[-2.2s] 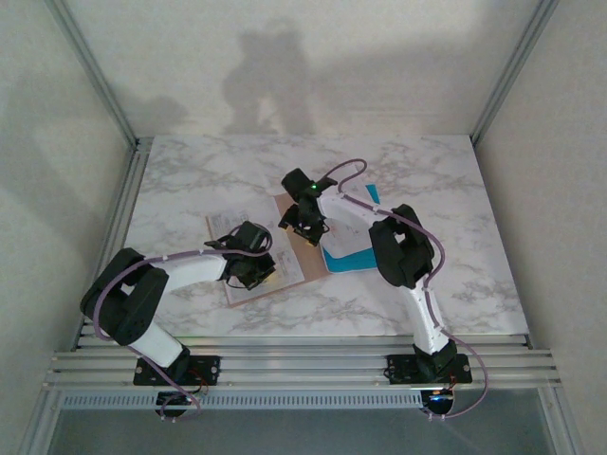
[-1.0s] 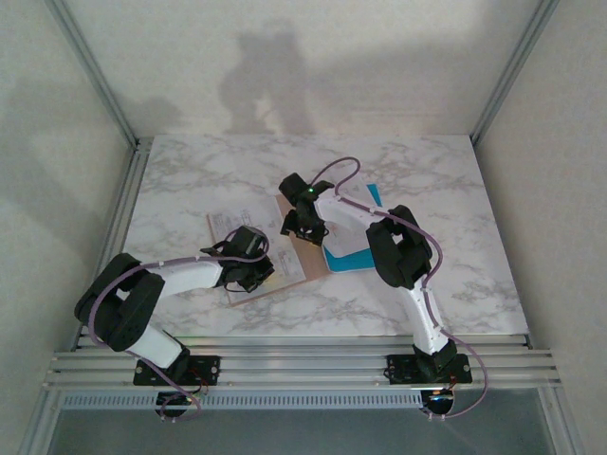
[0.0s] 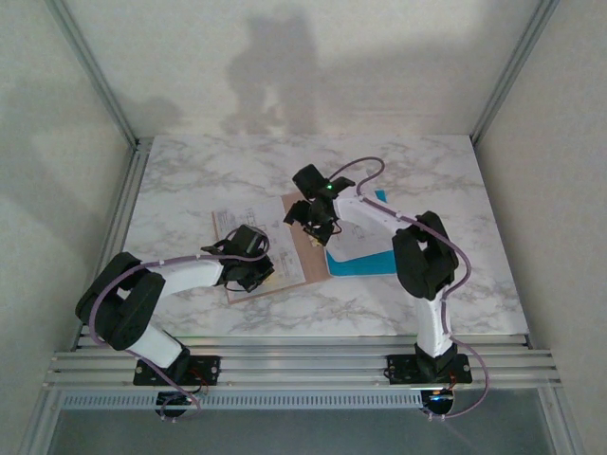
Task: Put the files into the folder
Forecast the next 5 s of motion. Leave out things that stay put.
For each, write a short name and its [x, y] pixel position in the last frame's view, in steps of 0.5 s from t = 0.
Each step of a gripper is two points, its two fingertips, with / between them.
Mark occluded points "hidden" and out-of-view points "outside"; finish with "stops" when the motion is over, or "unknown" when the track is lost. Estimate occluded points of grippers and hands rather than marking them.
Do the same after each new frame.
loose printed paper sheet: [353, 216] [350, 216] [349, 219] [348, 222] [347, 225] [348, 232] [349, 240] [350, 243] [350, 244] [344, 238] [341, 234]
robot's left gripper: [269, 273]/[269, 273] [269, 273]/[269, 273] [265, 271]/[265, 271] [256, 254]/[262, 249] [302, 276]/[316, 265] [309, 275]/[322, 264] [313, 274]/[323, 266] [315, 272]/[320, 268] [316, 272]/[316, 272] [313, 268]/[313, 268] [315, 265]/[315, 265]
robot's right gripper: [292, 225]/[314, 239] [282, 200]/[300, 214] [276, 188]/[294, 201] [337, 208]/[354, 223] [341, 229]/[355, 246] [346, 237]/[357, 257] [345, 245]/[355, 266] [347, 248]/[356, 270] [354, 224]/[370, 248] [359, 222]/[379, 244] [357, 225]/[378, 245]

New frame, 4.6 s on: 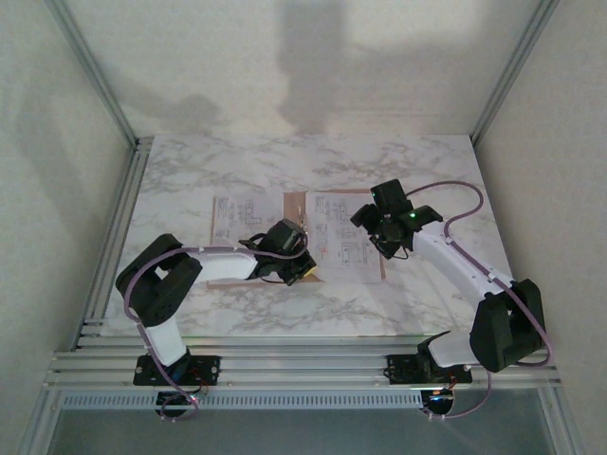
robot's left gripper: [313, 267]/[313, 267] [315, 266]/[315, 266] [314, 267]/[314, 267] [303, 272]/[316, 255] [277, 261]/[281, 256] [264, 272]/[266, 270] [265, 273]/[267, 270] [265, 272]/[267, 270] [265, 272]/[267, 270] [265, 273]/[267, 271] [279, 276]/[281, 274]
robot's right gripper: [359, 223]/[379, 244] [356, 225]/[377, 245] [356, 225]/[378, 245] [353, 225]/[375, 242] [317, 215]/[325, 220] [294, 213]/[308, 225] [289, 208]/[302, 220] [290, 211]/[304, 224] [289, 210]/[304, 226] [296, 206]/[309, 221] [323, 201]/[335, 216]

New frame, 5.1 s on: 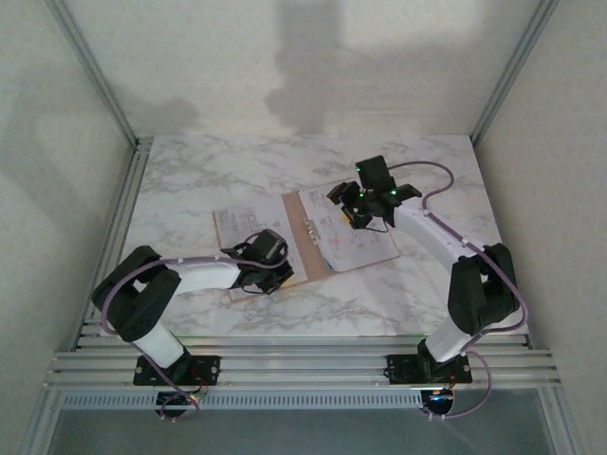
brown clip folder: [303, 237] [313, 236] [318, 236] [318, 236] [321, 236] stops
loose printed paper sheet: [347, 225] [348, 210] [348, 204] stops
robot's left gripper: [287, 276]/[289, 275] [331, 275]/[331, 275] [327, 255]/[333, 252] [283, 268]/[287, 266] [293, 281]/[298, 279] [301, 281]/[305, 279] [301, 281]/[305, 279] [301, 281]/[305, 279] [301, 281]/[305, 279] [297, 281]/[300, 279] [294, 276]/[299, 274]
robot's right gripper: [331, 200]/[343, 216] [351, 206]/[363, 221] [349, 210]/[361, 223] [340, 220]/[352, 233] [334, 222]/[343, 232] [331, 212]/[337, 218] [332, 216]/[338, 223] [335, 217]/[336, 219] [334, 216]/[335, 217] [339, 224]/[339, 224] [341, 229]/[341, 229]

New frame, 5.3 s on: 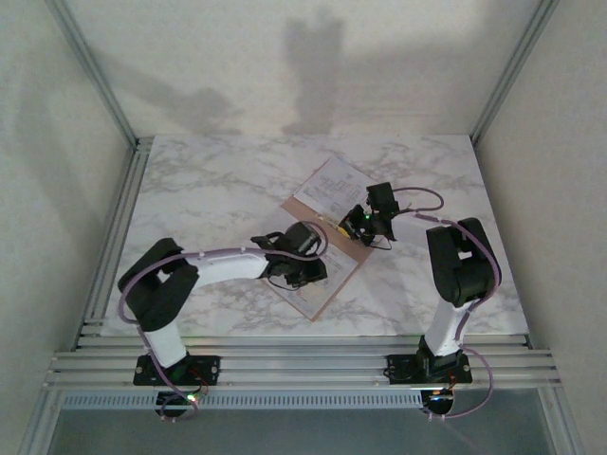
brown clip folder: [323, 233] [322, 232] [321, 231] [319, 230] [317, 229] [315, 229] [313, 229] [310, 229] [311, 227] [332, 231] [334, 232]
loose printed paper sheet: [347, 200] [345, 198] [343, 196] [341, 195] [339, 194] [339, 195] [338, 197] [338, 198] [345, 200] [378, 234] [381, 239]
robot's left gripper: [317, 278]/[322, 276] [316, 287]/[320, 286] [315, 287]/[319, 285] [314, 286]/[318, 284] [314, 285]/[317, 284] [310, 285]/[314, 284] [303, 284]/[306, 283] [292, 282]/[296, 280] [285, 277]/[289, 275] [264, 250]/[267, 248] [258, 235]/[266, 231]
robot's right gripper: [341, 228]/[341, 229] [341, 229]/[342, 230] [341, 228]/[341, 229] [341, 228]/[341, 228] [337, 228]/[337, 228] [334, 227]/[335, 228] [324, 214]/[334, 221] [332, 223]/[342, 229] [332, 237]/[341, 243] [335, 257]/[342, 264] [333, 259]/[340, 266]

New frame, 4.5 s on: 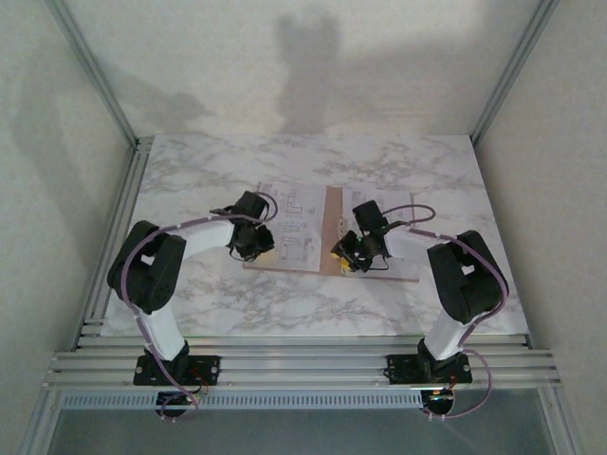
brown clip folder: [332, 231] [334, 232] [336, 233] [336, 233] [337, 232] [339, 230] [338, 226] [321, 220] [316, 217] [327, 217] [333, 224]
loose printed paper sheet: [378, 234] [381, 239] [382, 243] [382, 243] [382, 243] [382, 243] [378, 242] [356, 231] [343, 230] [340, 230] hidden
robot's left gripper: [264, 250]/[267, 248] [258, 235]/[266, 231] [239, 244]/[250, 237] [242, 249]/[256, 244] [245, 244]/[259, 239] [262, 234]/[273, 229] [272, 232]/[272, 232] [254, 226]/[254, 226] [245, 227]/[245, 227] [303, 228]/[315, 230] [347, 230]/[373, 234]
robot's right gripper: [335, 257]/[342, 264] [333, 259]/[340, 266] [334, 260]/[340, 266] [334, 260]/[340, 267] [334, 260]/[339, 266] [334, 260]/[339, 266] [330, 250]/[341, 260] [349, 214]/[365, 226] [370, 254]/[378, 259] [368, 258]/[377, 264] [387, 244]/[405, 254]

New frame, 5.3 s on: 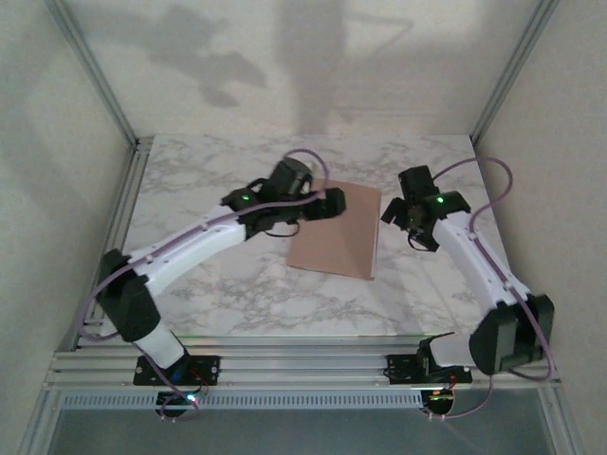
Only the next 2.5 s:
robot's left gripper: [309, 206]/[341, 202] [188, 193]/[222, 173] [150, 244]/[184, 223] [140, 249]/[172, 226] [143, 237]/[172, 218] [150, 233]/[181, 219]
robot's right gripper: [394, 219]/[426, 238] [401, 215]/[435, 228] [397, 242]/[430, 245] [399, 221]/[431, 224] stops

